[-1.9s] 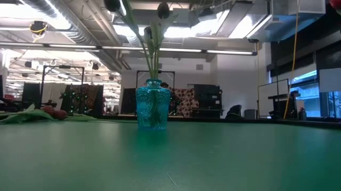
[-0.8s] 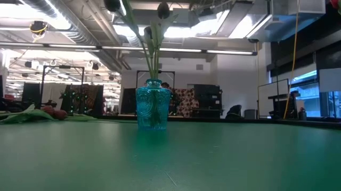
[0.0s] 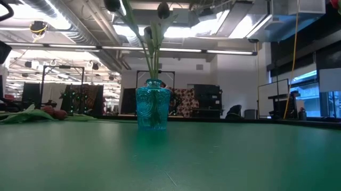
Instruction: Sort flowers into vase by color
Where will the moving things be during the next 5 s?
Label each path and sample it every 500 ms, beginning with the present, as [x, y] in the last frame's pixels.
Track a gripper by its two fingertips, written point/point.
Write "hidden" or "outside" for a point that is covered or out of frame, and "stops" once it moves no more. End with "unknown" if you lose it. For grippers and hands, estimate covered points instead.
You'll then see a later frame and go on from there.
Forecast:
red tulip with green leaves: [26, 115] [26, 115] [23, 115] [21, 116] [25, 94] [28, 73] [31, 51] hidden hidden hidden hidden
robot's left gripper: outside outside outside outside outside outside [52, 53]/[52, 53] outside outside outside outside

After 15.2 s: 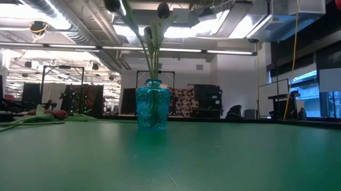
red tulip with green leaves: [16, 124] [16, 124] [18, 124] [28, 124] [43, 107] [54, 74] [65, 40] [157, 85] [186, 143] stops
robot's left gripper: outside outside outside outside outside outside [99, 34]/[98, 33] [204, 68]/[207, 65] outside outside outside

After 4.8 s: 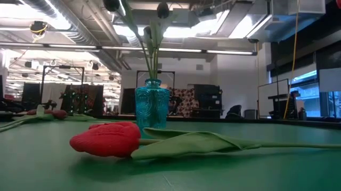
red tulip with green leaves: [186, 143] [186, 143] [186, 143] [186, 143] [186, 143] [186, 143] [186, 143] [186, 143] [208, 135] [280, 141] [296, 137]
robot's right gripper: outside outside outside/[313, 50] outside/[326, 70] outside [337, 132]/[313, 136] [297, 138]/[278, 136] [309, 163]/[292, 155] [314, 160]/[312, 159] outside outside

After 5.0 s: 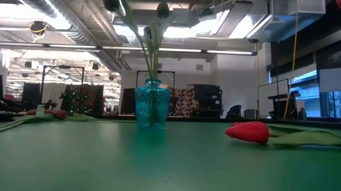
red tulip with green leaves: [296, 137] [296, 137] [294, 126] [291, 77] [307, 52] [323, 27] [335, 6] hidden hidden hidden hidden

